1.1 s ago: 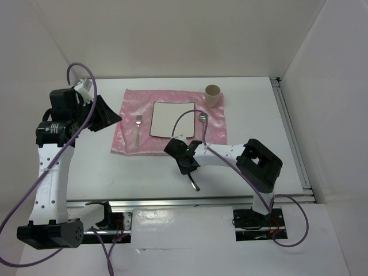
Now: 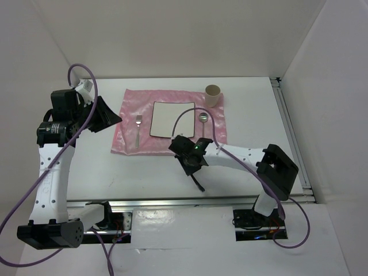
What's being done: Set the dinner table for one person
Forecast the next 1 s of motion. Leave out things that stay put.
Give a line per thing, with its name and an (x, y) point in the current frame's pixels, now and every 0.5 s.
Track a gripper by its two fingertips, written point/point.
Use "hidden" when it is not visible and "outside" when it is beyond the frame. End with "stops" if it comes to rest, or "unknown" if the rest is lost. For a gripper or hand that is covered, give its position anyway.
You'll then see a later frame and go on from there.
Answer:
metal table knife: (190, 174) (210, 136) (213, 133)
robot's right gripper: (189, 172)/(192, 171) (212, 135)/(214, 135) (209, 133)/(221, 133)

